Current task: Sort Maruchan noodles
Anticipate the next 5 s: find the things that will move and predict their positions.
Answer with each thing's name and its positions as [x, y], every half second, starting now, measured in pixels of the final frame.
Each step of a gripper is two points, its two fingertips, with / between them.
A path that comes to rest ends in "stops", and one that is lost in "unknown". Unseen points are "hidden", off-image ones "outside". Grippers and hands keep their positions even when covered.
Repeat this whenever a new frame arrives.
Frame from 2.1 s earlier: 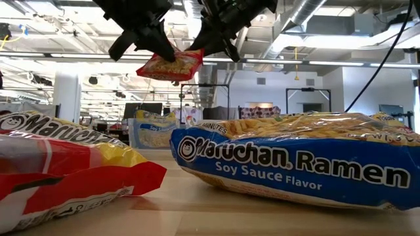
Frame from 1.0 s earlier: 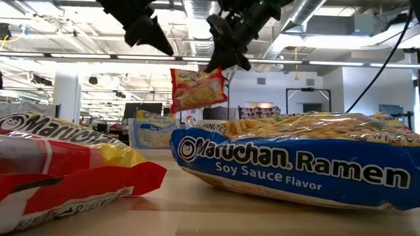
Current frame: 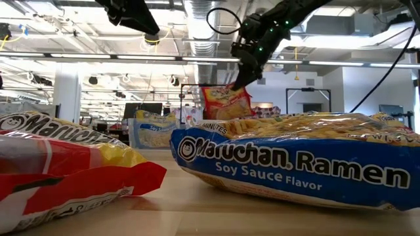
red ramen packet: [228, 105] [221, 115] [219, 120] [218, 120] [216, 120] [217, 121] [213, 116] [214, 117] [218, 120] [222, 121] [225, 124]
robot's right gripper: [232, 89]/[233, 89] [222, 104]/[224, 104] [225, 105]/[227, 106] [225, 106]/[228, 106] [224, 111]/[227, 111] [224, 111]/[226, 111] [219, 103]/[221, 103] [222, 106]/[224, 106] [229, 109]/[231, 109] [231, 110]/[235, 110] [231, 108]/[237, 109]

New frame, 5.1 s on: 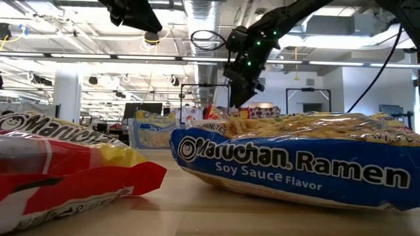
red ramen packet: [225, 125] [225, 125] [225, 125] [227, 125] [227, 123] [226, 119] [225, 116] [226, 114] [221, 115] [224, 120] [226, 123]
robot's right gripper: [230, 106]/[236, 107] [225, 90]/[230, 95] [227, 102]/[233, 106] [230, 116]/[235, 120] [235, 119]/[236, 120] [232, 110]/[232, 110] [228, 106]/[228, 106] [232, 102]/[232, 102] [221, 102]/[221, 102] [225, 105]/[226, 105] [221, 96]/[224, 97]

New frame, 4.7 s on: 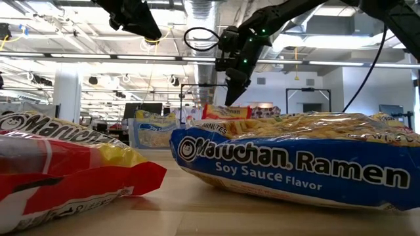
robot's left gripper: [157, 36]/[160, 36] [157, 36]/[160, 35] [157, 36]/[160, 35] [157, 36]/[160, 35] [157, 36]/[160, 35] [156, 38]/[160, 37] [156, 39]/[159, 38] [153, 39]/[157, 39] [142, 24]/[145, 21] [135, 27]/[139, 24] [138, 27]/[140, 23]
robot's right gripper: [225, 104]/[227, 104] [217, 95]/[221, 98] [212, 104]/[217, 106] [217, 112]/[223, 113] [213, 119]/[219, 120] [206, 120]/[212, 120] [210, 106]/[216, 107] [231, 85]/[235, 89] [282, 106]/[283, 108] [333, 96]/[334, 101] [346, 43]/[345, 64]

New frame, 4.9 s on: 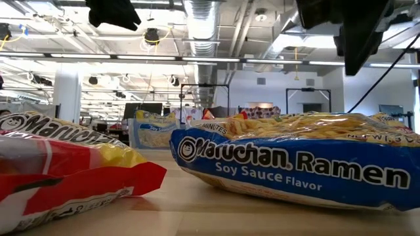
blue soy sauce ramen packet: [302, 159] [302, 160] [302, 161] [302, 161] [309, 161] [314, 155] [289, 134] [245, 105] [201, 77] [191, 69] [191, 69]
robot's left gripper: [137, 28]/[140, 23] [138, 27]/[140, 23] [138, 30]/[141, 26] [139, 34]/[142, 30] [139, 34]/[142, 30] [139, 34]/[141, 30] [139, 35]/[141, 31] [133, 46]/[136, 43] [134, 48]/[138, 41] [150, 46]/[154, 38] [165, 45]/[168, 38]
robot's right gripper: [349, 58]/[349, 74] outside/[290, 40] [277, 52]/[283, 87] [313, 100]/[312, 131] [314, 129]/[313, 157] [315, 146]/[315, 148] [281, 110]/[281, 111] [229, 71]/[229, 71] [209, 70]/[209, 70] [199, 64]/[199, 64] [199, 63]/[199, 63]

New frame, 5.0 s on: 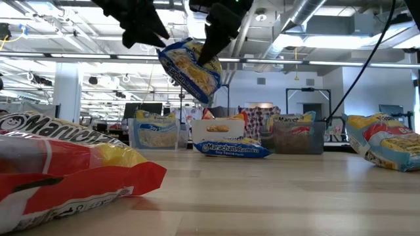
blue soy sauce ramen packet: [191, 69] [192, 71] [197, 74] [197, 73] [199, 73] [197, 71] [193, 71] [189, 70] [187, 71] [177, 73] [161, 76]
robot's left gripper: [165, 45]/[168, 38] [172, 40]/[175, 26] [180, 54]/[183, 39] [189, 63]/[192, 47] [192, 56]/[192, 37] [188, 60]/[189, 42] [189, 60]/[190, 42] [188, 55]/[188, 44] [188, 50]/[188, 49] [178, 59]/[178, 59] [158, 49]/[158, 49]
robot's right gripper: [199, 63]/[199, 63] [200, 64]/[200, 64] [207, 70]/[207, 70] [205, 66]/[205, 66] [208, 68]/[208, 68] [206, 64]/[205, 64] [198, 61]/[198, 61] [197, 61]/[197, 61] [197, 61]/[197, 61] [199, 51]/[200, 54] [219, 19]/[220, 26]

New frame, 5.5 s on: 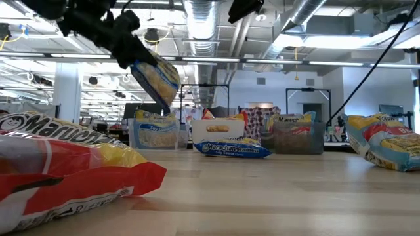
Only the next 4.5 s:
blue soy sauce ramen packet: [156, 80] [167, 98] [169, 106] [165, 114] [164, 122] [163, 122] [163, 123] [162, 124] [163, 125] [164, 127]
robot's left gripper: [156, 62]/[156, 62] [168, 83]/[168, 83] [168, 94]/[168, 94] [163, 102]/[163, 102] [157, 109]/[158, 110] [151, 100]/[154, 102] [151, 92]/[155, 89] [147, 101]/[152, 97] [144, 116]/[149, 112] [145, 122]/[151, 118]
robot's right gripper: [230, 15]/[230, 22] [233, 17]/[232, 24] [232, 17]/[233, 24] [232, 17]/[233, 24] [233, 17]/[233, 24] [235, 18]/[235, 26] [235, 19]/[235, 26] [235, 26]/[235, 33] [236, 41]/[236, 47] [237, 41]/[237, 46]

